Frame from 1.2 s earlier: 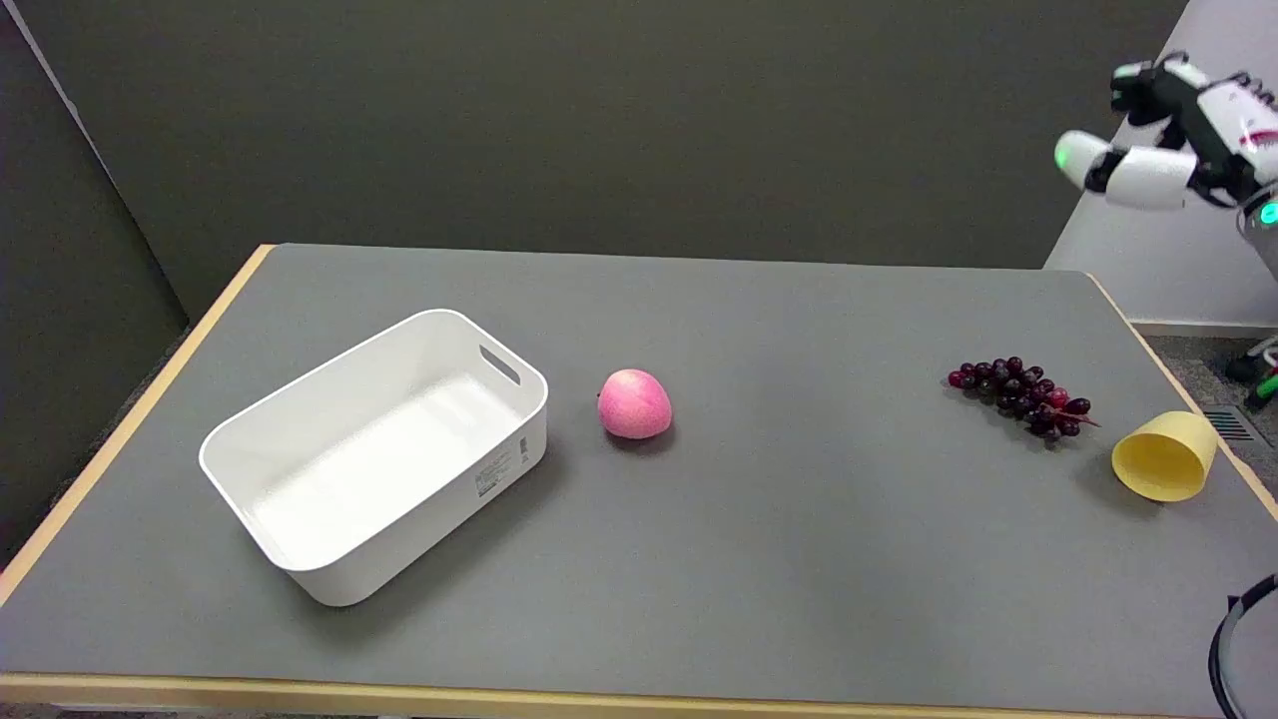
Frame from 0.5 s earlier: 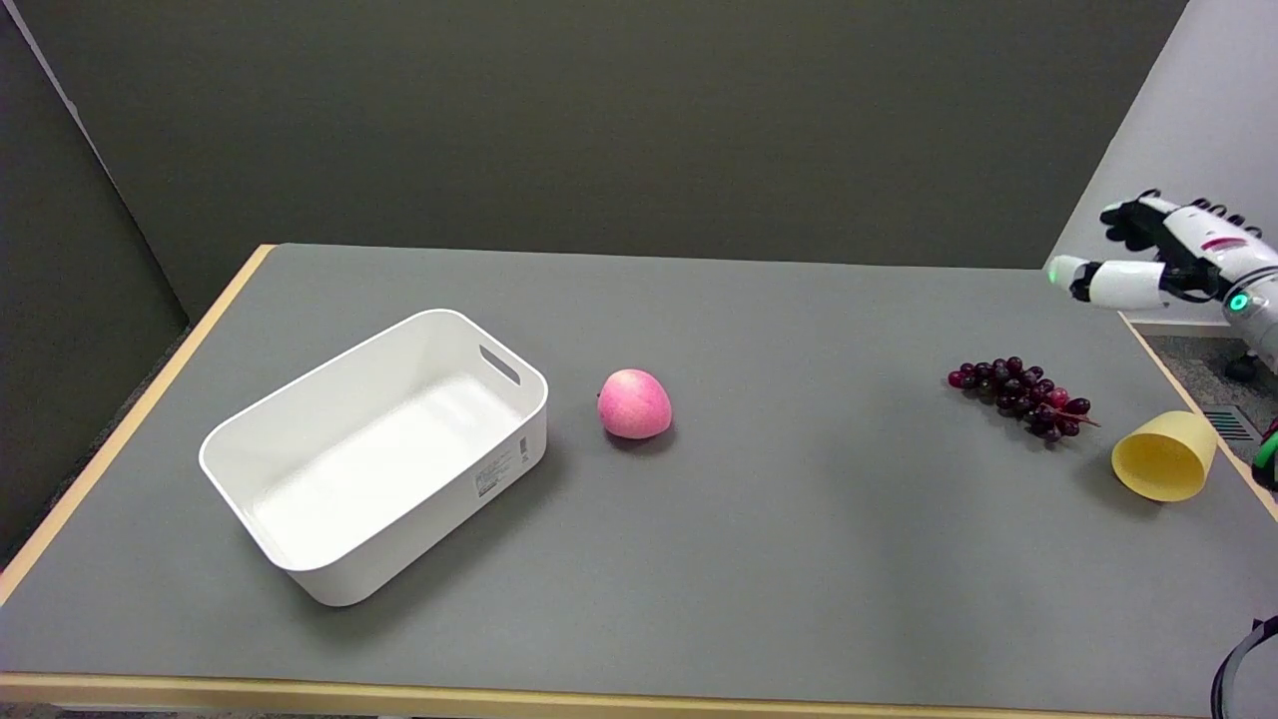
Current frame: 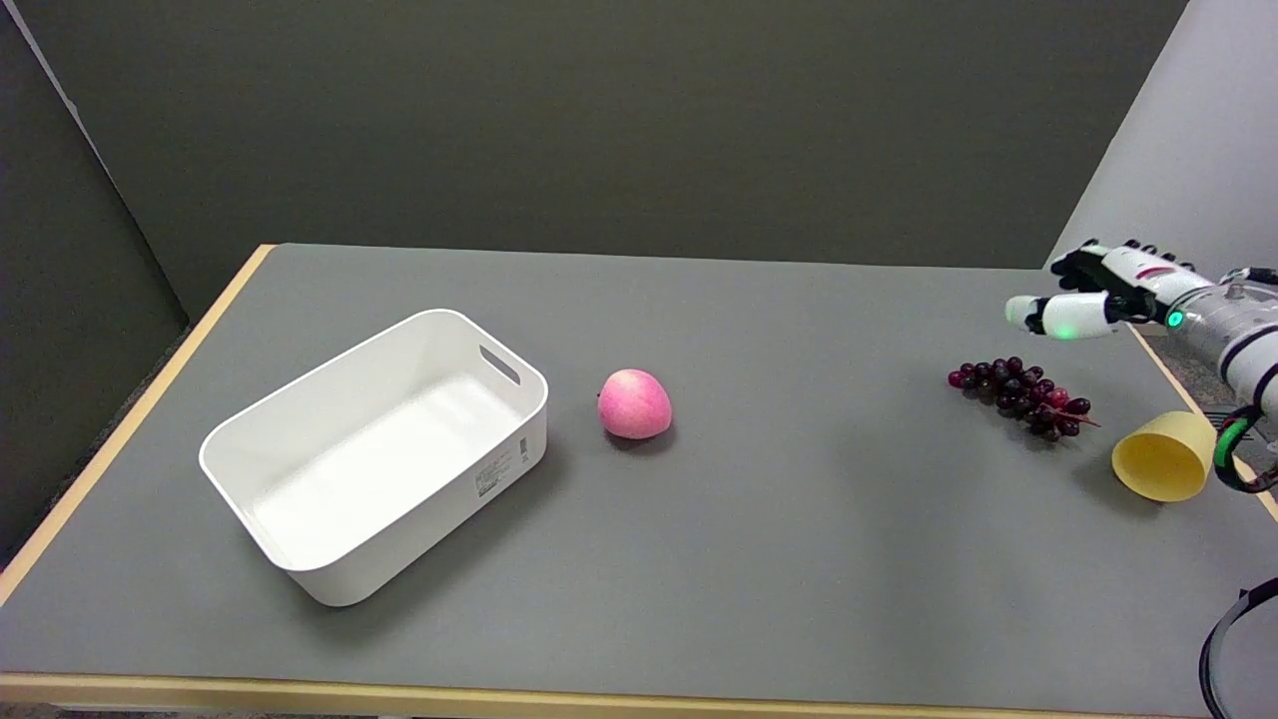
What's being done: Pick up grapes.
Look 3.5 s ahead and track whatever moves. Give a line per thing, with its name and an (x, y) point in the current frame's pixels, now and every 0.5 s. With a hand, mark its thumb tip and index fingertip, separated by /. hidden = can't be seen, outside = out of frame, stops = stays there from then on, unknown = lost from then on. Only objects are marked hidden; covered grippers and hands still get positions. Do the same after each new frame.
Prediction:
dark purple grape bunch: (1020, 395) (1020, 395) (1020, 395) (1020, 395) (1020, 396) (1013, 396) (988, 376) (917, 292)
white and black robot hand: (1010, 310)/(1054, 270) (999, 345)/(1043, 308) (989, 369)/(1031, 336) (980, 378)/(1016, 346) (975, 389)/(1002, 358) (981, 393)/(994, 365) (963, 363)/(977, 339) (905, 278)/(919, 248)

